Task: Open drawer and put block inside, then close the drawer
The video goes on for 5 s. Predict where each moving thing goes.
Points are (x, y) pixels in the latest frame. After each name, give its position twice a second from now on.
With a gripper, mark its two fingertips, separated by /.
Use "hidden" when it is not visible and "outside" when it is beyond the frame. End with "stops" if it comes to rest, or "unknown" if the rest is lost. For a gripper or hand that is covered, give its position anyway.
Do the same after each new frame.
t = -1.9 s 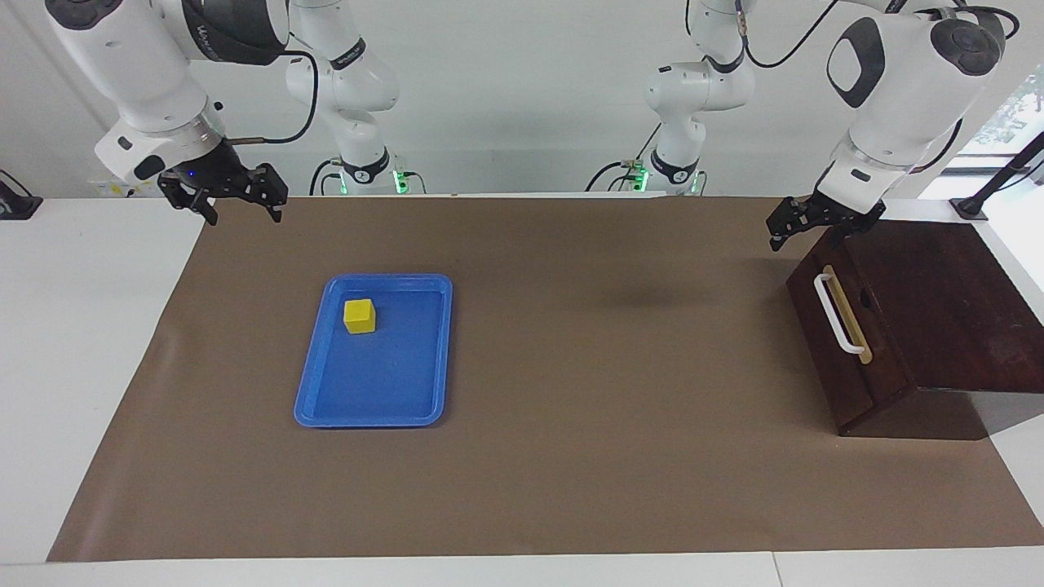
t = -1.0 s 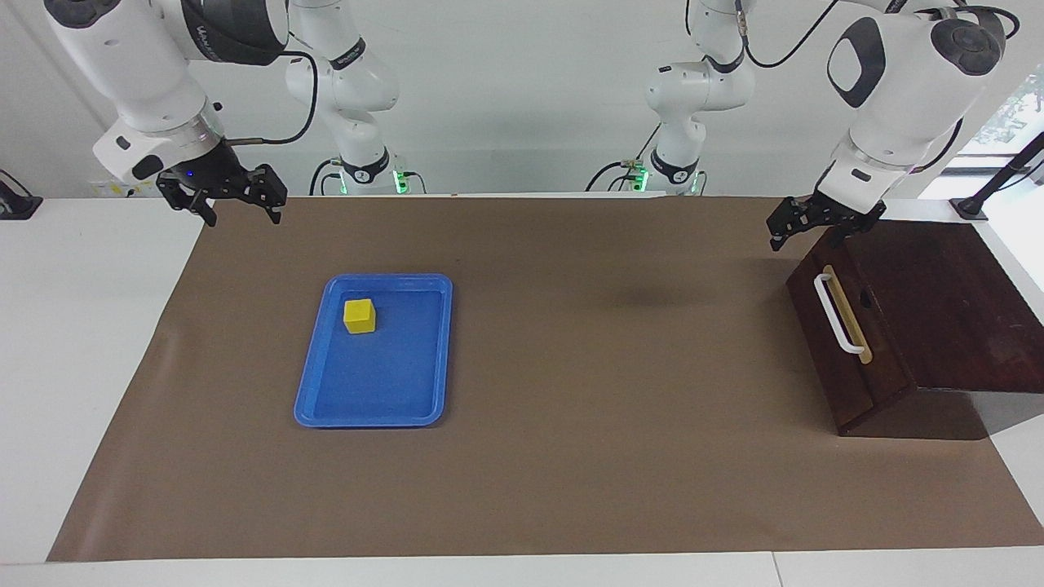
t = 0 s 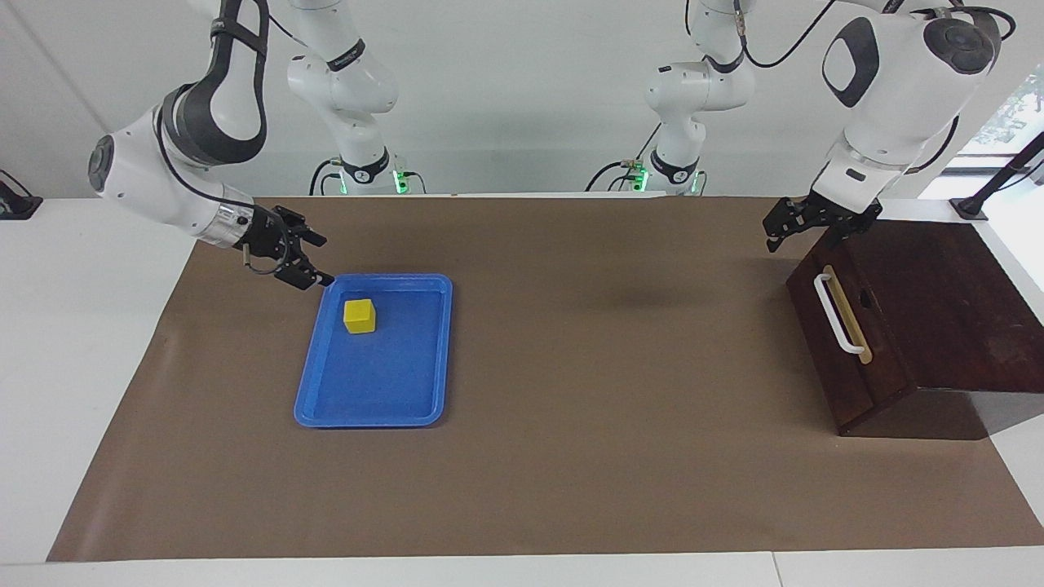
yellow block: (359, 315) (359, 315) (359, 315) (359, 315) (359, 315) (359, 315) (359, 315) (359, 319) (360, 321) (388, 306) (496, 270)
wooden drawer with white handle: (912, 320) (912, 320) (912, 320) (912, 320) (912, 320) (906, 320) (879, 320) (841, 320) stops
robot's left gripper: (775, 247)/(827, 245) (792, 288)/(850, 282) (786, 322)/(842, 318) (794, 325)/(848, 317) (789, 327)/(842, 319) (784, 327)/(836, 320) (751, 329)/(803, 324) (710, 321)/(761, 319) (706, 316)/(757, 314) (705, 297)/(759, 291) (706, 291)/(737, 262)
robot's right gripper: (323, 245)/(331, 281) (342, 268)/(340, 306) (346, 280)/(345, 316) (349, 296)/(346, 332) (352, 297)/(351, 332) (358, 298)/(358, 333) (356, 299)/(356, 334) (358, 304)/(357, 332) (359, 310)/(359, 330) (383, 297)/(385, 319) (492, 256)/(497, 280)

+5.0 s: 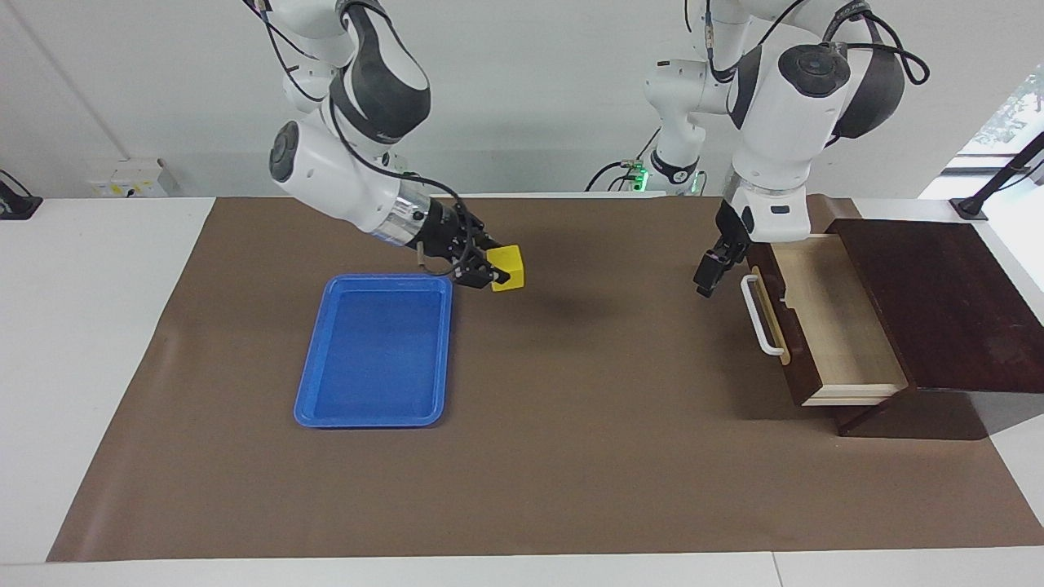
yellow block: (506, 267) (577, 244) (588, 242) (595, 248) stops
robot's left gripper: (707, 292)/(735, 261) (707, 295)/(707, 253) (658, 292)/(650, 249) (636, 285)/(627, 243) (622, 280)/(614, 239) (615, 277)/(608, 241) (608, 271)/(603, 244) stops
robot's right gripper: (500, 254)/(505, 279) (575, 231)/(582, 254) (586, 230)/(591, 254) (592, 235)/(596, 258) stops

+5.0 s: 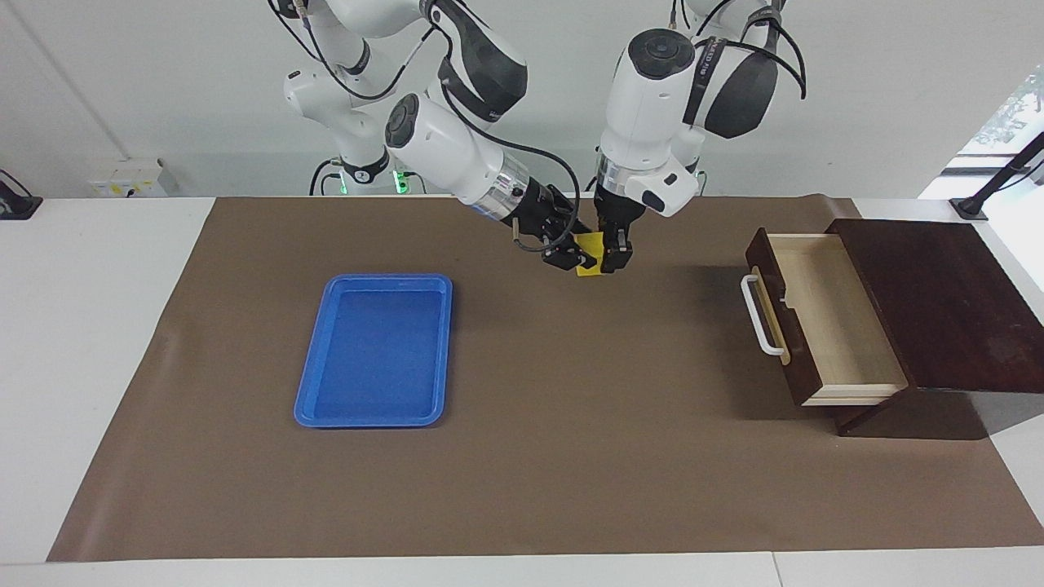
yellow block: (590, 253) (594, 257) (625, 268) (741, 282) (821, 287) (835, 294) (825, 301) (813, 305) stops
robot's left gripper: (608, 271)/(604, 247) (608, 273)/(604, 249) (642, 285)/(639, 260) (760, 303)/(755, 277) (864, 299)/(857, 273) (842, 316)/(836, 291) (843, 320)/(833, 296) (829, 321)/(820, 297) (822, 318)/(813, 295) (826, 319)/(811, 284) (804, 300)/(789, 257)
robot's right gripper: (589, 236)/(593, 263) (587, 225)/(592, 266) (571, 231)/(575, 274) (466, 258)/(460, 305) (343, 259)/(363, 293) (272, 223)/(322, 236) (226, 212)/(287, 209) stops

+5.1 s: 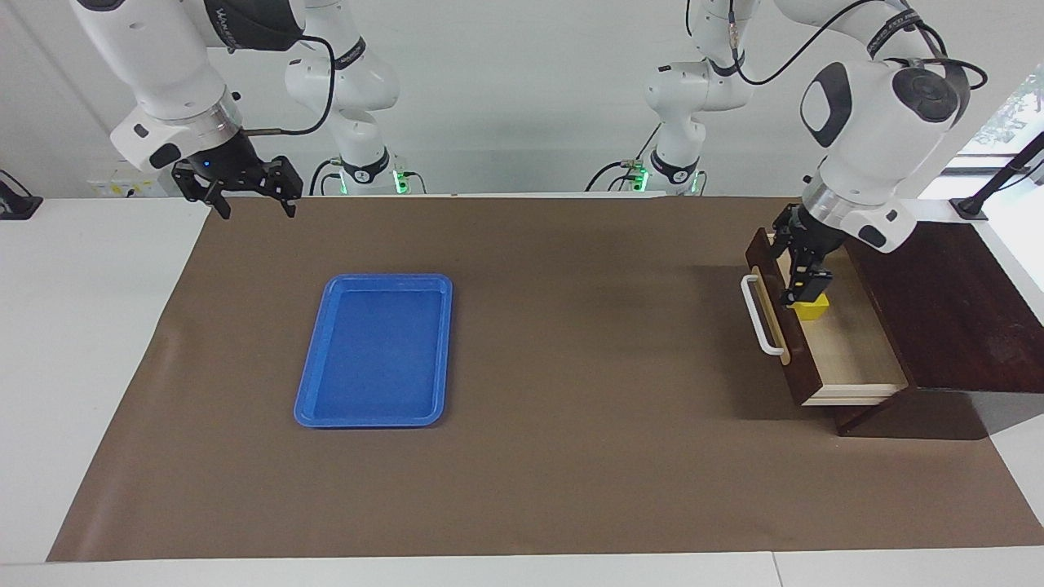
wooden drawer with white handle: (835, 320) (835, 319) (839, 316) (864, 317) (904, 320) stops
robot's left gripper: (783, 301)/(771, 258) (759, 321)/(750, 279) (781, 329)/(773, 288) (811, 328)/(802, 287) (855, 322)/(843, 282) (860, 321)/(847, 280) (878, 314)/(864, 274) (840, 304)/(844, 265) (806, 294)/(836, 267) (794, 274)/(840, 260) (784, 261)/(832, 249)

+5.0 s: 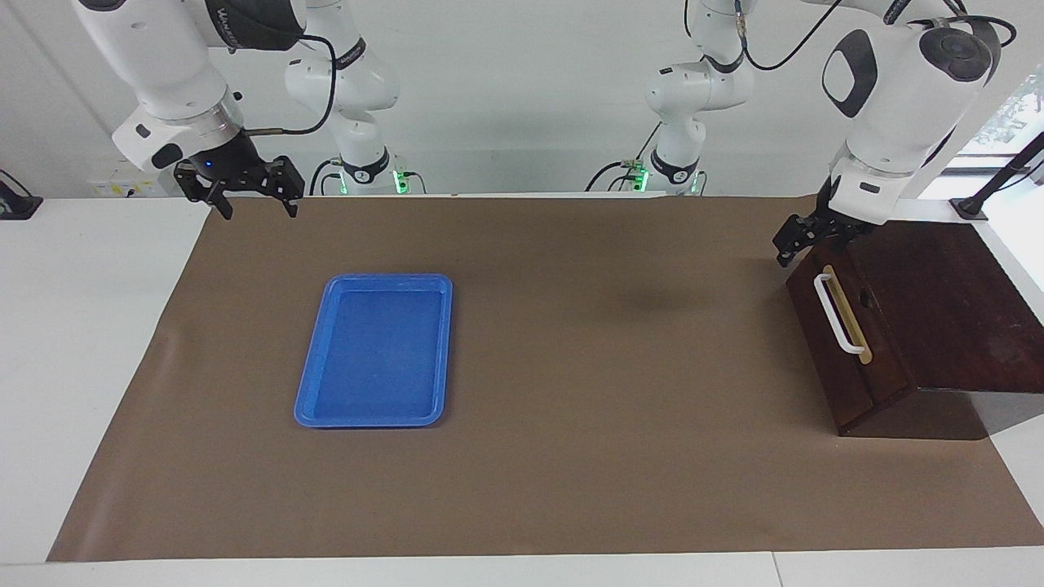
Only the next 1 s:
robot's left gripper: (786, 262)/(833, 250) (773, 244)/(826, 239) (768, 242)/(821, 239)

